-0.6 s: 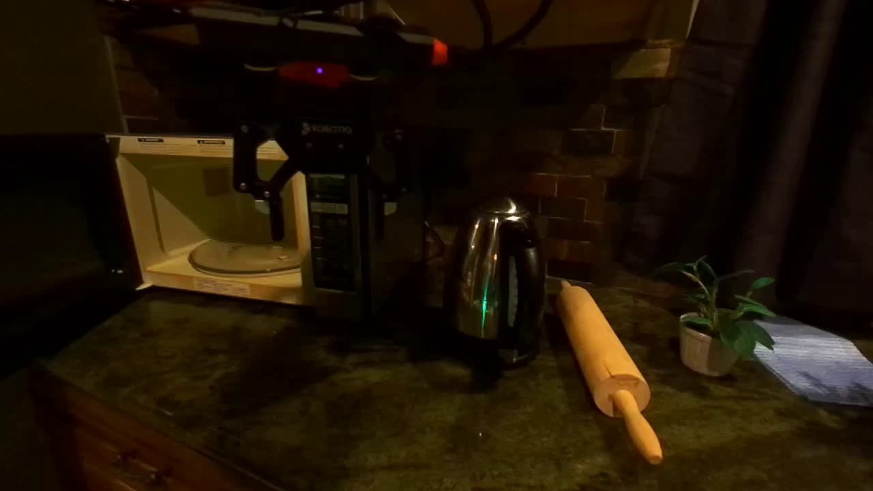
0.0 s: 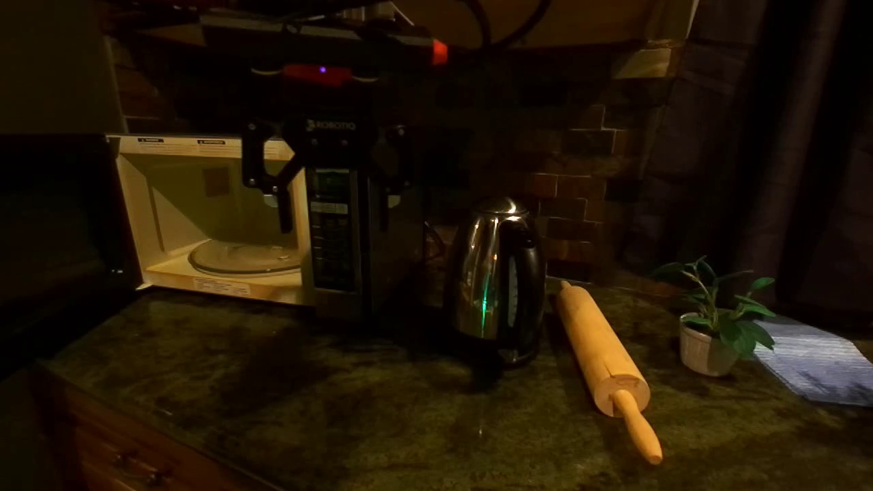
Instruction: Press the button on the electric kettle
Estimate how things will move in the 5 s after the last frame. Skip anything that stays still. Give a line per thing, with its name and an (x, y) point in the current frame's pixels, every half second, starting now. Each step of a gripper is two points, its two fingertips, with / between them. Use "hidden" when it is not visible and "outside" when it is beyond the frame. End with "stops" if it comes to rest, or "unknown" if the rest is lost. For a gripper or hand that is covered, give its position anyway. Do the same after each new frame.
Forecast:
black robot gripper: (286, 233)/(383, 229) (326, 234)/(409, 229) (365, 234)/(434, 229) (397, 237)/(459, 231) (424, 241)/(483, 234) (451, 245)/(508, 238) (444, 247)/(500, 238) (443, 240)/(499, 228) (457, 238)/(508, 226) (468, 239)/(516, 226) (479, 241)/(524, 226)

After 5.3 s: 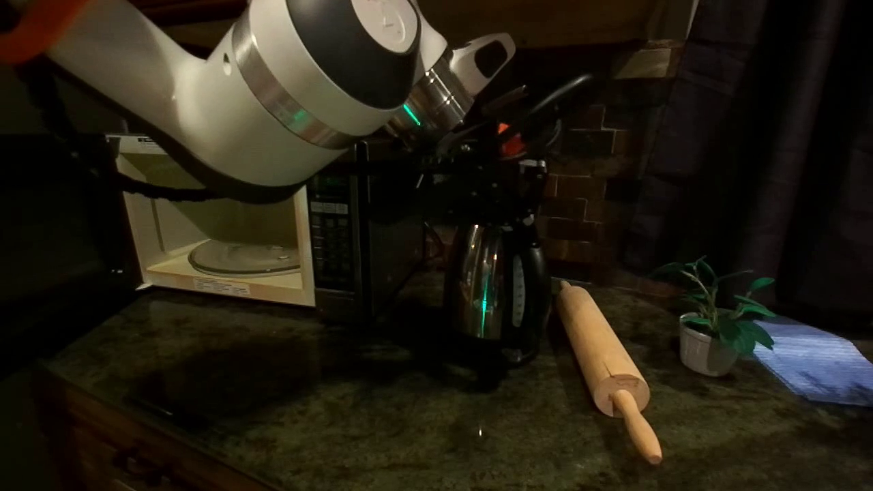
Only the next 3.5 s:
black robot gripper: (486, 240)/(528, 226) (500, 240)/(528, 223) (471, 230)/(504, 214) (432, 247)/(468, 231) (389, 265)/(419, 249) (291, 274)/(347, 261) (133, 275)/(251, 269) (27, 276)/(187, 274)

